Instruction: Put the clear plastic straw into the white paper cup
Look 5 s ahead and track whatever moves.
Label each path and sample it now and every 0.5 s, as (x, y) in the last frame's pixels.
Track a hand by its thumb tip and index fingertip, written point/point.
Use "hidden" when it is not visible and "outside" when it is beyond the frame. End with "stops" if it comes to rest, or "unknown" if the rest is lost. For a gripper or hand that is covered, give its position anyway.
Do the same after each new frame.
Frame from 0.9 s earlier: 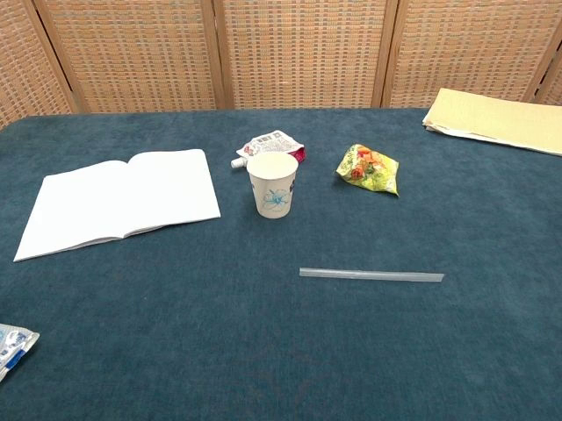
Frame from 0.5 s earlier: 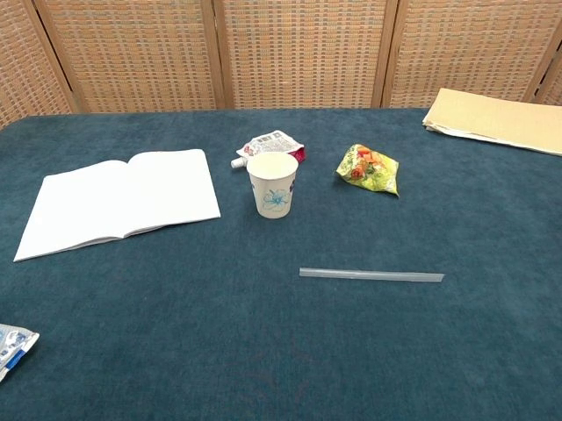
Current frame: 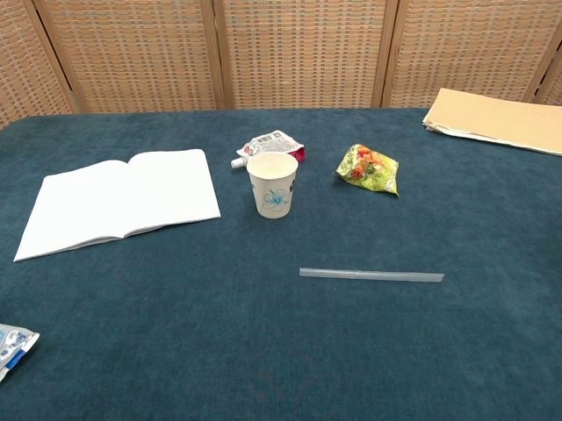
clear plastic straw: (371, 275) (371, 275) (371, 275) (371, 275) (372, 274) (373, 273) (375, 268) (371, 223) (347, 129) (315, 85) (288, 74)
five-fingered robot hand: outside (476, 245)/(462, 198) (388, 258)/(384, 228) (365, 271)/(366, 247) (352, 281)/(354, 259) (355, 281)/(358, 263) (356, 274)/(361, 263) (354, 226)/(359, 217) (335, 121)/(339, 116) (306, 70)/(312, 68) (280, 60)/(287, 60)

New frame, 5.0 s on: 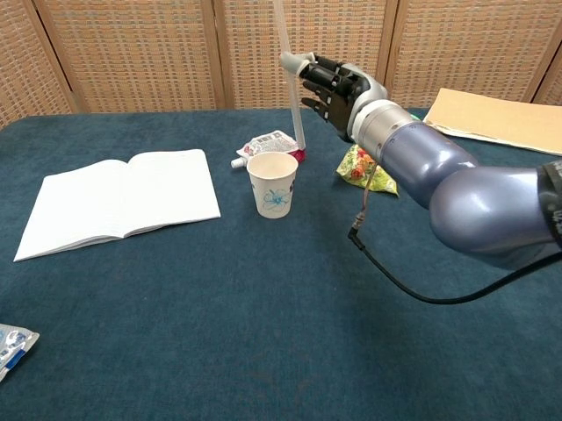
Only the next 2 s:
clear plastic straw: (290, 73) (266, 86) (261, 94) (256, 136) (249, 156)
five-fingered robot hand: (282, 59)/(289, 59) (258, 75)/(265, 74) (252, 80)/(259, 80) (250, 84)/(255, 81) (266, 78)/(269, 71)

